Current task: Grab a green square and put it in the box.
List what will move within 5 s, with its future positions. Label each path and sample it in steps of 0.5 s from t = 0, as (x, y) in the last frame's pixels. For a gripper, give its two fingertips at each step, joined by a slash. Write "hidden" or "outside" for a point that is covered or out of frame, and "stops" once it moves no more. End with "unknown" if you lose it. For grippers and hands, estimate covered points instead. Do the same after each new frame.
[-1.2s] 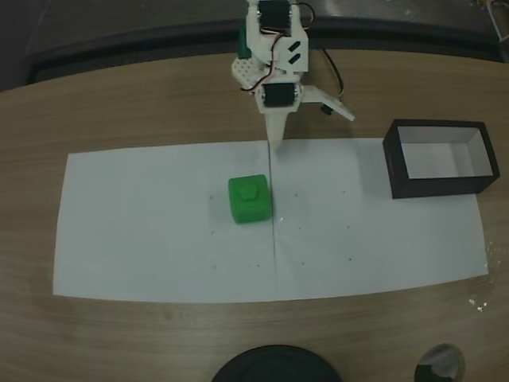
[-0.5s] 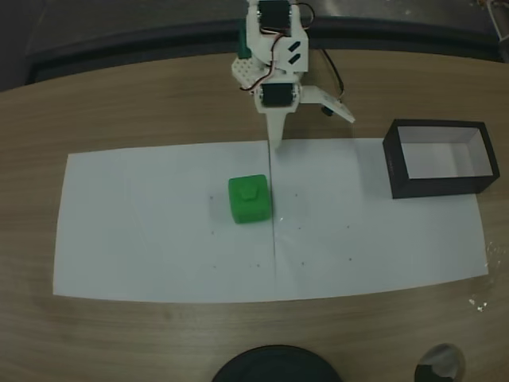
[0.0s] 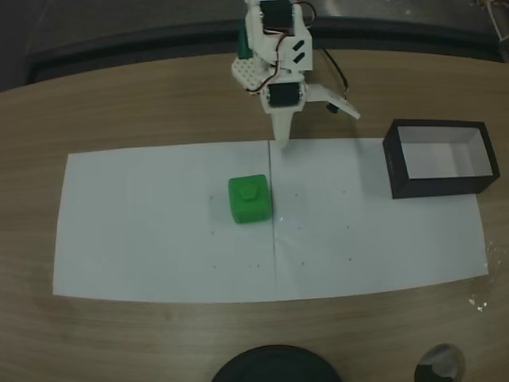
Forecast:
green block: (250, 199) (250, 199) (250, 199) (250, 199) (250, 199) (279, 193) (369, 157) (459, 107) (455, 127) (447, 133) (417, 152)
white robot gripper: (282, 146)/(282, 150) (270, 171)/(271, 165) (258, 195)/(260, 180) (249, 213)/(252, 191) (245, 223)/(249, 194) (275, 220)/(276, 188) (378, 177)/(360, 153) (480, 120)/(444, 109) (475, 138)/(441, 128) (468, 141)/(438, 131) (411, 132)/(398, 128)

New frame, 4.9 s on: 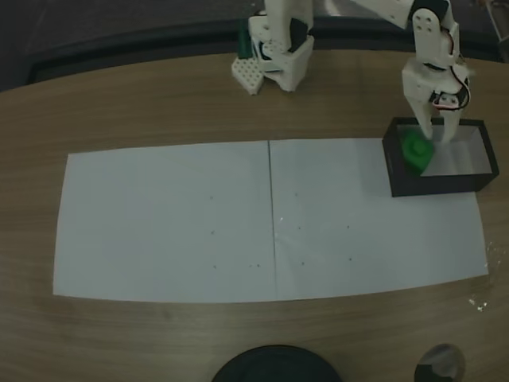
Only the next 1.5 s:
white robot gripper: (445, 142)/(429, 138) (274, 93)/(274, 91) (249, 84)/(251, 86) (254, 142)/(254, 142)

